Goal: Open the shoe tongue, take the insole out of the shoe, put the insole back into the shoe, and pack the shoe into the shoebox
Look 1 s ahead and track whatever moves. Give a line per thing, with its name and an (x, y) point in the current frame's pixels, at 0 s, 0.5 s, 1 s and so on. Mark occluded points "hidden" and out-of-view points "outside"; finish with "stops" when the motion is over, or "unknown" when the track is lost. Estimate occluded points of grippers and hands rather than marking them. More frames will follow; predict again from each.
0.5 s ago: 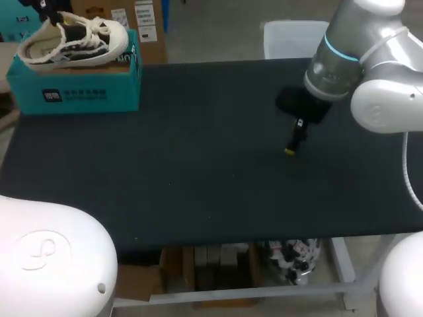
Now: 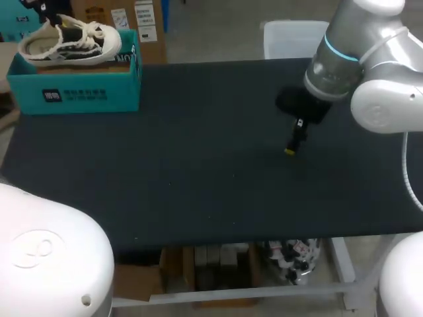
black and white sneaker: (70, 44) (80, 60) (87, 73)
robot's left gripper: (63, 24) (72, 42) (80, 50)

